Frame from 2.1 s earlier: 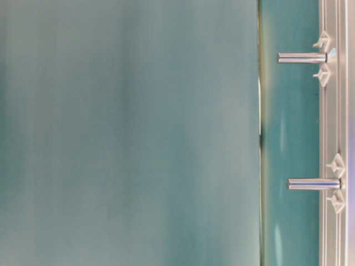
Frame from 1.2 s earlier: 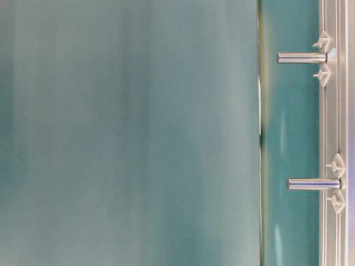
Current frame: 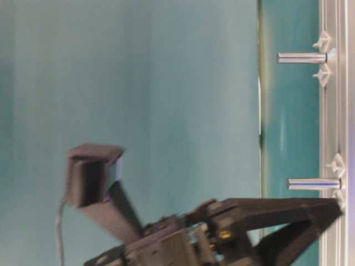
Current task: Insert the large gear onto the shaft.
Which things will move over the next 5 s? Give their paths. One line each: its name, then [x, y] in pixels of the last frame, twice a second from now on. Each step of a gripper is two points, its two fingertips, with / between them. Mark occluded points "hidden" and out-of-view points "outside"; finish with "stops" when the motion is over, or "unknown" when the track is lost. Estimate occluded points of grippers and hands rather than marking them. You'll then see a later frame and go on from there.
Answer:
robot's left gripper: [312, 201]/[314, 203] outside outside outside outside outside outside outside outside outside outside

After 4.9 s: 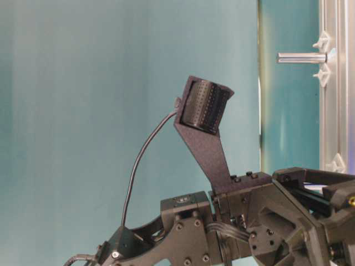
large blue gear: hidden hidden hidden hidden hidden hidden hidden [339, 160] [296, 127] [264, 90] [261, 62]
robot's left gripper: outside outside outside outside outside outside outside [308, 144]/[348, 157] [251, 109]/[275, 117] [224, 81]/[243, 89] [224, 51]/[244, 58]

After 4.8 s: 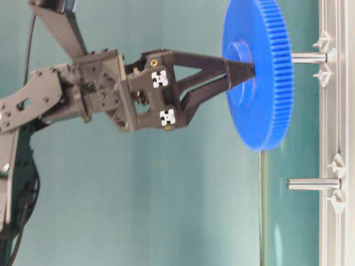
large blue gear: [258, 69] [267, 49] [248, 50] [246, 53] [266, 58] [283, 55] [279, 58] stops
robot's left gripper: [221, 58]/[240, 64] [233, 40]/[254, 45] [224, 43]/[242, 46] [210, 39]/[225, 38] [232, 48]/[249, 48] [252, 43]/[273, 42] [250, 52]/[269, 52] [249, 53]/[268, 53] [249, 47]/[268, 46] [247, 45]/[267, 42] [247, 44]/[267, 40]

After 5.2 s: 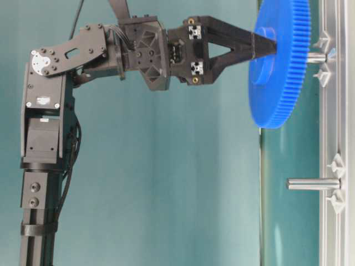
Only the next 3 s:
large blue gear: [279, 56] [295, 58] [317, 58] stops
robot's left gripper: [247, 42]/[269, 38] [231, 32]/[250, 24] [181, 9]/outside [182, 23]/[191, 8] [155, 63]/[158, 52] [152, 78]/[156, 67] [163, 66]/[169, 55]

